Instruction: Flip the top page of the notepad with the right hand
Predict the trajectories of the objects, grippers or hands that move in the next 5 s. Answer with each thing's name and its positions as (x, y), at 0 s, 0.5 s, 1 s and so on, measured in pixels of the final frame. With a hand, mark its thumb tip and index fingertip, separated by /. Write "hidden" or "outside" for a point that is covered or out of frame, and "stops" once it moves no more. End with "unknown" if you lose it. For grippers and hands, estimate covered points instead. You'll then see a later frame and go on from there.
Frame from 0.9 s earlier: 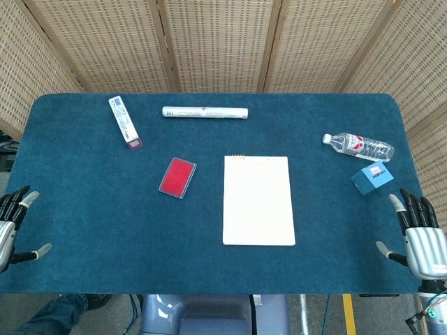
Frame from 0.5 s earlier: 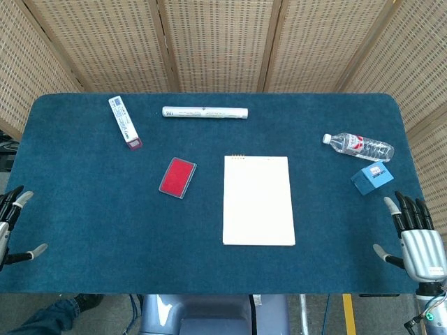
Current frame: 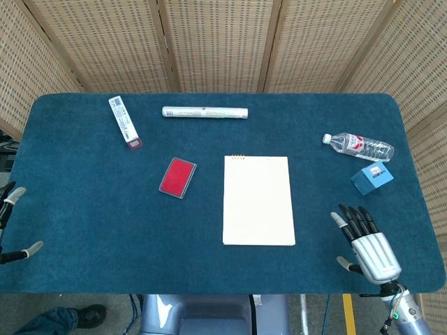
spiral notepad with cream cover: (258, 200) (258, 200) (258, 200) (258, 200) (258, 200) (256, 197) (252, 188) (249, 186) (250, 188) (253, 201) (258, 217)
right robot hand: (337, 258)/(332, 213) (309, 246)/(298, 221) (297, 245)/(284, 221) (281, 251)/(266, 229) (278, 248)/(266, 228) (276, 241)/(265, 223) (274, 228)/(260, 203) (267, 222)/(250, 200) (264, 220)/(250, 202) (274, 231)/(261, 215) (281, 241)/(270, 228)

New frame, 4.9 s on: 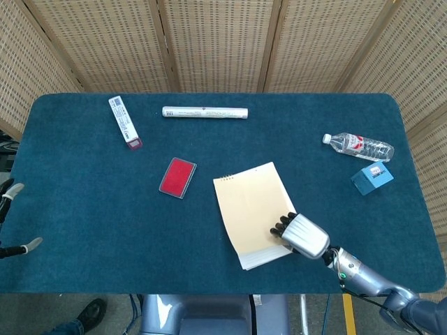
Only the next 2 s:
spiral notepad with cream cover: (257, 215) (261, 224) (254, 209) (247, 193) (244, 188)
left robot hand: (42, 239)/(24, 184) (42, 238)/(23, 184) (44, 233)/(27, 181) (34, 227)/(13, 177) (36, 228)/(15, 178)
right robot hand: (282, 244)/(271, 230) (276, 229)/(267, 219) (243, 149)/(237, 142) (219, 115)/(214, 105) (220, 105)/(212, 70)

